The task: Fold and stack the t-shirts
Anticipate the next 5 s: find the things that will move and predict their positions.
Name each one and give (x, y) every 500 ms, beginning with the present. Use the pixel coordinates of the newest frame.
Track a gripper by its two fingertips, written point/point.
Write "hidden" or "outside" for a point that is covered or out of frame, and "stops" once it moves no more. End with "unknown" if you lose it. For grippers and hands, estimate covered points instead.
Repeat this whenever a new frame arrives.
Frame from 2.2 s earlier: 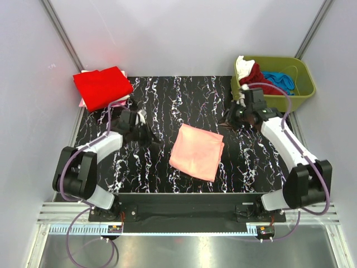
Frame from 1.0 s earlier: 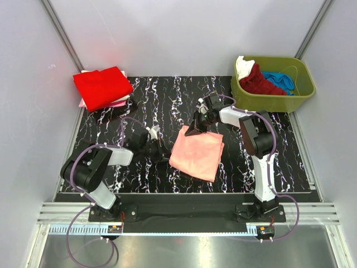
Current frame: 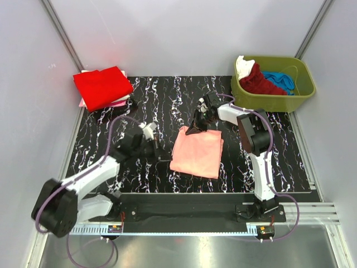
folded salmon-pink t-shirt: (197, 152) (198, 152) (198, 152) (198, 152) (198, 153) (197, 154) (197, 155) (197, 155) (190, 150) (158, 127) (149, 109)
robot's left gripper: (172, 159)/(172, 159) (182, 173)/(182, 173) (181, 163)/(187, 162) (160, 136)/(170, 132) (166, 153)/(173, 150) (177, 175)/(183, 173) (163, 166)/(174, 163) (170, 160)/(179, 155) (171, 155)/(171, 155) (145, 115)/(145, 115) (137, 90)/(137, 90)
robot's right gripper: (187, 134)/(187, 134) (186, 135)/(186, 135) (183, 129)/(186, 131) (203, 125)/(213, 128) (214, 148)/(225, 150) (206, 142)/(214, 143) (207, 140)/(218, 141) (208, 149)/(221, 152) (205, 161)/(216, 165) (208, 160)/(219, 165) (207, 161)/(219, 166)

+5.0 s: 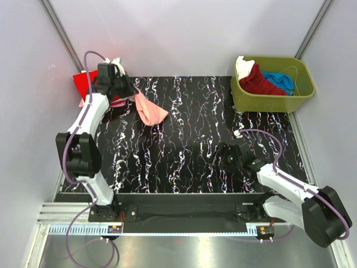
folded salmon-pink t-shirt: (150, 110) (149, 87) (147, 77) (122, 68) (117, 76) (109, 80) (105, 82) (104, 84) stops
robot's left gripper: (137, 91)/(138, 91) (141, 67)/(141, 67) (141, 61)/(141, 61) (104, 47)/(104, 47) (104, 62)/(104, 62) (87, 71)/(87, 71) (80, 75)/(80, 75) (74, 88)/(81, 84) (68, 92)/(85, 83) (71, 86)/(91, 75) (115, 143)/(133, 140)

